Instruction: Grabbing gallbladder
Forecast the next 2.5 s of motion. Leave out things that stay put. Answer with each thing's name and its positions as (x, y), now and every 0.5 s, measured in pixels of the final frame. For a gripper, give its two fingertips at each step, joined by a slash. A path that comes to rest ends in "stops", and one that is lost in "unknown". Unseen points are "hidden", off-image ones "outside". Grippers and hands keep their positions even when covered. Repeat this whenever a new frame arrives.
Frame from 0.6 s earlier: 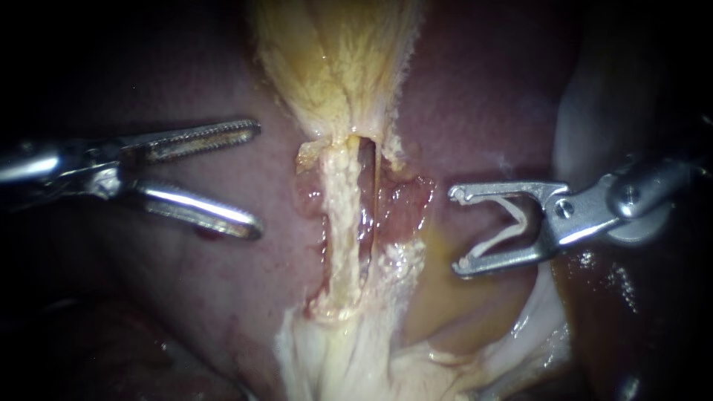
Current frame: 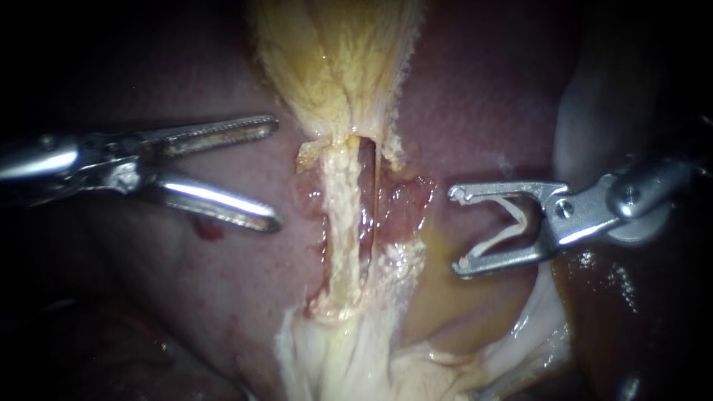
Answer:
left gripper: (277, 123)/(280, 226) (315, 126)/(321, 211) (333, 143)/(336, 181) (328, 153)/(330, 167) (285, 136)/(287, 150) (255, 122)/(258, 135)

